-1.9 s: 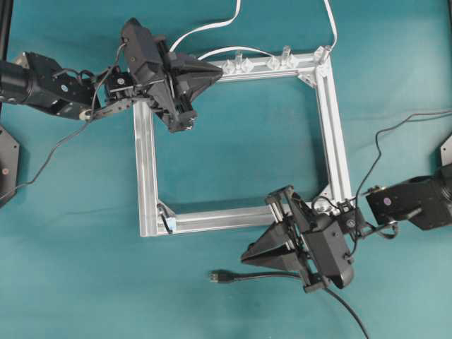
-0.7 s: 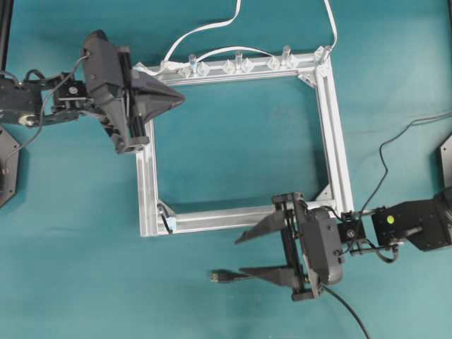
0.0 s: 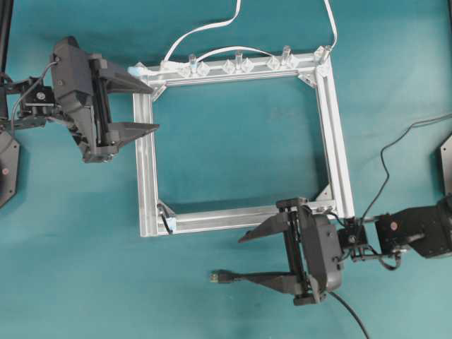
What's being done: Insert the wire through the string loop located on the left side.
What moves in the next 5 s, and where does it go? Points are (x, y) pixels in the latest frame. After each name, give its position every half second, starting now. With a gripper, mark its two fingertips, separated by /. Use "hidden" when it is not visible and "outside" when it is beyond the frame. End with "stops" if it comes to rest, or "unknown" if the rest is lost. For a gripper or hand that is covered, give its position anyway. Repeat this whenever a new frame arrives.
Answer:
black USB cable: (297, 277) (297, 277) (297, 277) (297, 277) (297, 277) (295, 278) (293, 279) (300, 278) (303, 272) (305, 267) (305, 263)
robot's left gripper: (150, 86)/(158, 131) (148, 89)/(156, 133) (147, 90)/(155, 134) (146, 90)/(154, 135) (146, 90)/(154, 135) (146, 92)/(154, 136) (145, 97)/(152, 141) (140, 98)/(147, 142) (137, 99)/(144, 143) (137, 99)/(143, 144) (137, 104)/(142, 149)
robot's right gripper: (248, 285)/(242, 242) (246, 291)/(240, 249) (244, 296)/(239, 255) (245, 297)/(239, 258) (244, 290)/(241, 263) (248, 282)/(248, 277) (246, 282)/(245, 277) (248, 284)/(247, 279) (247, 281)/(246, 275) (247, 272)/(246, 267) (246, 269)/(246, 263)

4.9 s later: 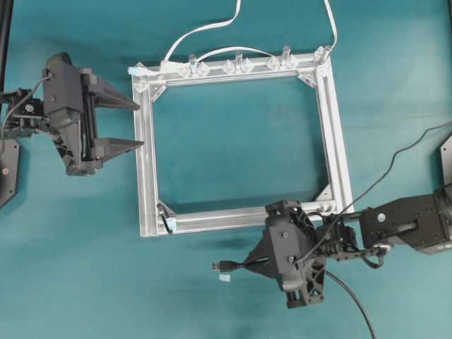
black USB cable: (305, 266) (306, 256) (311, 236) (313, 231) (313, 227) (312, 227) (309, 226) (307, 225) (300, 227) (290, 228) (278, 230)
robot's left gripper: (137, 103)/(142, 148) (136, 117)/(139, 162) (134, 143)/(133, 188) (132, 160)/(128, 205) (130, 164)/(126, 209) stops
robot's right gripper: (247, 270)/(246, 264) (242, 257)/(242, 252) (240, 231)/(240, 225) (236, 218)/(236, 212) (236, 216)/(236, 211) (234, 216)/(234, 211) (230, 216)/(229, 210) (228, 215)/(228, 210) (219, 217)/(219, 211) (208, 219)/(208, 214) (190, 223)/(190, 217)

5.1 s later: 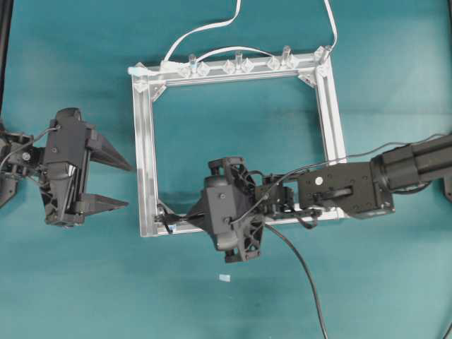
black USB cable: (275, 231) (265, 232) (260, 232) (258, 232) (258, 232) (258, 232) (258, 232) (258, 232) (258, 232) (256, 233) (254, 234)
robot's left gripper: (130, 165)/(125, 209) (130, 165)/(126, 209) (130, 165)/(125, 209) (130, 166)/(125, 211) (123, 200)/(114, 245) (131, 203)/(123, 248) (146, 205)/(140, 249) (158, 202)/(155, 244) (158, 216)/(157, 230) stops
robot's right gripper: (188, 223)/(187, 218) (178, 225)/(177, 220) (169, 227)/(169, 221) (167, 226)/(167, 221) (167, 226)/(167, 221) (167, 226)/(167, 221) (167, 226)/(167, 221) (167, 226)/(167, 221) (167, 225)/(167, 219) (169, 226)/(169, 220) (177, 248)/(174, 201)

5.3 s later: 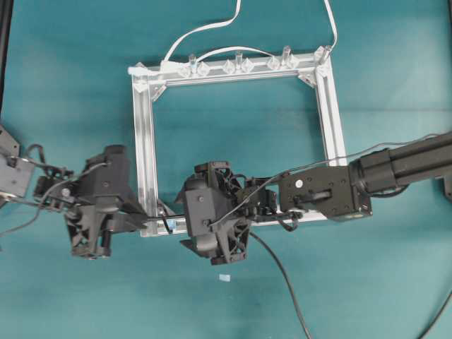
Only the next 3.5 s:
black USB cable: (253, 235) (255, 271) (253, 288) (255, 293) stops
robot's left gripper: (144, 214)/(143, 227) (101, 211)/(100, 224) (83, 212)/(81, 226) (92, 210)/(88, 235) (93, 204)/(88, 241) (89, 187)/(81, 226) (87, 176)/(80, 216) (87, 176)/(80, 215)
robot's right gripper: (178, 247)/(174, 201) (178, 248)/(174, 201) (178, 248)/(174, 202) (178, 250)/(175, 203) (178, 251)/(175, 204) (172, 241)/(169, 193) (169, 235)/(167, 185) (170, 230)/(168, 181)

